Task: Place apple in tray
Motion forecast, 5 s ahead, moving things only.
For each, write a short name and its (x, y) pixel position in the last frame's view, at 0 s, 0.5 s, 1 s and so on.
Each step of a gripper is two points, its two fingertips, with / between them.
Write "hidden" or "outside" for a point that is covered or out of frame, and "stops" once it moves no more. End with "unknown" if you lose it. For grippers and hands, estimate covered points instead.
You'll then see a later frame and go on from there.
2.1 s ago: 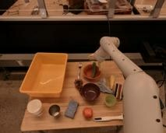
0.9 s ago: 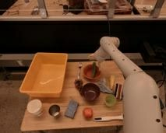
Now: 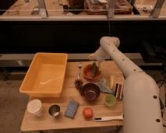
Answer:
robot's right gripper: (98, 69)/(88, 58) (98, 69)/(88, 58) (101, 73)/(90, 61) (105, 78)/(92, 66) (105, 78)/(91, 66) (103, 84)/(88, 72) (103, 93)/(85, 84) (100, 104)/(82, 96) (99, 105)/(82, 96) (95, 106)/(77, 101) (96, 109)/(78, 105)

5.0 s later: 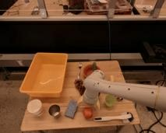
red apple: (88, 113) (88, 113) (88, 113) (88, 113) (85, 113) (86, 112) (85, 101) (78, 82) (64, 70) (47, 66) (41, 72)
robot's right gripper: (96, 109)/(78, 105) (97, 113)/(78, 109) (96, 116)/(77, 112) (94, 116)/(76, 112) (90, 115)/(79, 112) (90, 114)/(80, 112) (89, 105)/(80, 102) (82, 85)/(73, 82) (67, 70)/(59, 66) (49, 68)/(39, 64) (44, 75)/(33, 72)

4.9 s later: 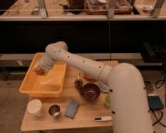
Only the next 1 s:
red apple: (40, 71) (43, 77) (45, 81)
robot's right gripper: (43, 74)/(34, 70) (50, 80)/(34, 75) (53, 79)/(37, 74)

